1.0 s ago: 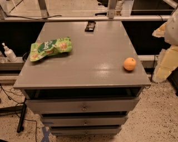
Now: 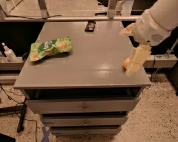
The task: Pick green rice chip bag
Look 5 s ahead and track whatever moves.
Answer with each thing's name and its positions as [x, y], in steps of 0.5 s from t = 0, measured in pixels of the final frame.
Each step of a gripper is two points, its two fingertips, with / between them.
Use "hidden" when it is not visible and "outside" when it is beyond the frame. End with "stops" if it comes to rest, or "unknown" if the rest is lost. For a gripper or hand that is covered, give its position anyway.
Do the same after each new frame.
green rice chip bag: [51, 49] [51, 49] [51, 49] [51, 49] [51, 49] [51, 49] [50, 47] [50, 46] [49, 44] [50, 43] [51, 39]
robot gripper: [120, 33]/[128, 74] [94, 34]/[106, 76] [81, 35]/[92, 77] [72, 33]/[84, 74] [59, 32]/[71, 68] [53, 28]/[64, 61] [51, 29]/[60, 55] [51, 33]/[57, 50] [51, 37]/[55, 45] [52, 35]/[55, 43] [53, 31]/[56, 38]

